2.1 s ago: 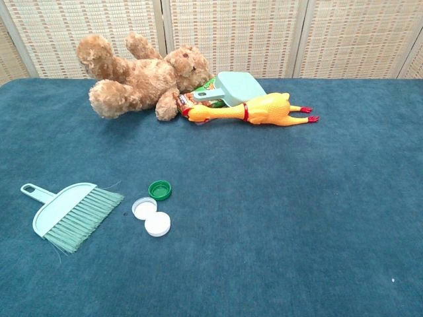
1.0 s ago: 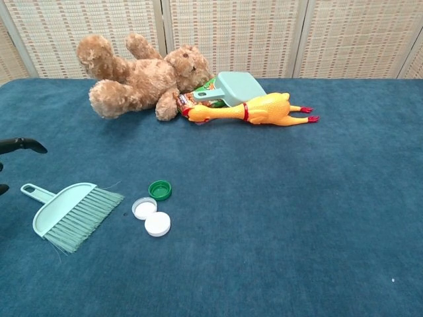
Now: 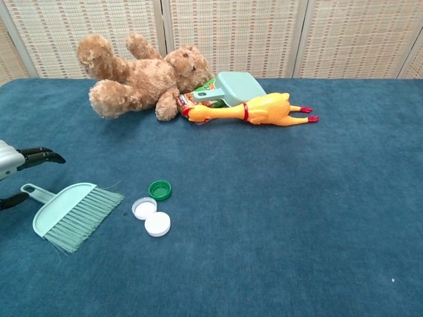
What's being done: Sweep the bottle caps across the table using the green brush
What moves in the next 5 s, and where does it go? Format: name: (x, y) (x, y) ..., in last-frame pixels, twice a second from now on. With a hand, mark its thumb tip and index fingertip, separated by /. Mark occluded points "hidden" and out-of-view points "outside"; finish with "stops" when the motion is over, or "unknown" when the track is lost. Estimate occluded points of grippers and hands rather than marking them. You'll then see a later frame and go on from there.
green hand brush: (73, 214) (73, 214) (74, 215) (77, 202) (102, 205) (147, 212) (157, 198) (144, 182) (110, 165) (77, 145) (70, 139)
green bottle cap: (160, 190) (160, 190) (160, 190) (160, 190) (160, 190) hidden hidden hidden hidden (122, 161) (120, 158)
white bottle cap: (145, 209) (145, 209) (145, 209) (145, 209) (145, 209) hidden hidden hidden hidden hidden (59, 166)
white bottle cap: (157, 224) (157, 224) (157, 224) (157, 224) (157, 224) hidden hidden (126, 230) stops
five-fingered robot hand: (27, 195)/(64, 162) (28, 206)/(57, 183) (37, 203)/(50, 193) (32, 192)/(45, 179) (52, 181)/(68, 171) (95, 164)/(114, 166) (109, 141)/(119, 152) (100, 136)/(86, 145) (69, 125)/(54, 131) (34, 107)/(22, 111) (19, 94)/(3, 97)

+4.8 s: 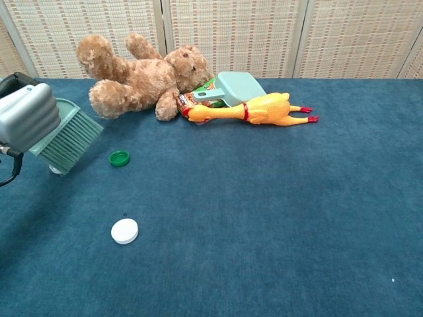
green hand brush: (57, 131) (88, 151) (110, 211) (116, 203) (96, 169) (68, 142) (82, 139) (110, 144) (111, 151) (95, 144) (62, 137)
white bottle cap: (59, 166) hidden hidden hidden hidden hidden hidden hidden (59, 166) hidden (41, 163)
white bottle cap: (124, 231) (124, 231) hidden hidden hidden (101, 176) hidden hidden hidden hidden hidden
five-fingered robot hand: (12, 94)/(1, 96) (28, 93)/(7, 99) (55, 160)/(32, 167) (71, 162)/(48, 169) (56, 133)/(39, 141) (31, 111)/(18, 115) (44, 105)/(30, 107) (75, 109)/(69, 111) (80, 119)/(82, 123) (64, 114)/(69, 117) (29, 110)/(33, 111)

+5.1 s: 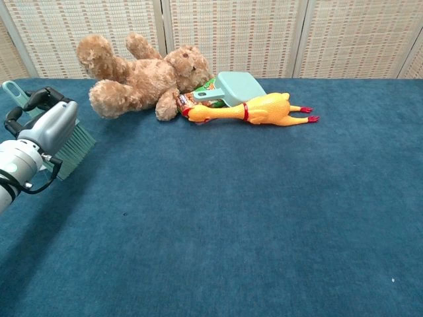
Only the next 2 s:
green hand brush: (54, 135) (38, 129) (86, 155) (84, 183) (82, 202)
white bottle cap: (41, 163) (20, 162) hidden hidden hidden
five-fingered robot hand: (21, 109)/(25, 110) (2, 102)/(5, 101) (31, 110)/(20, 107) (32, 176)/(41, 162) (32, 206)/(48, 191)

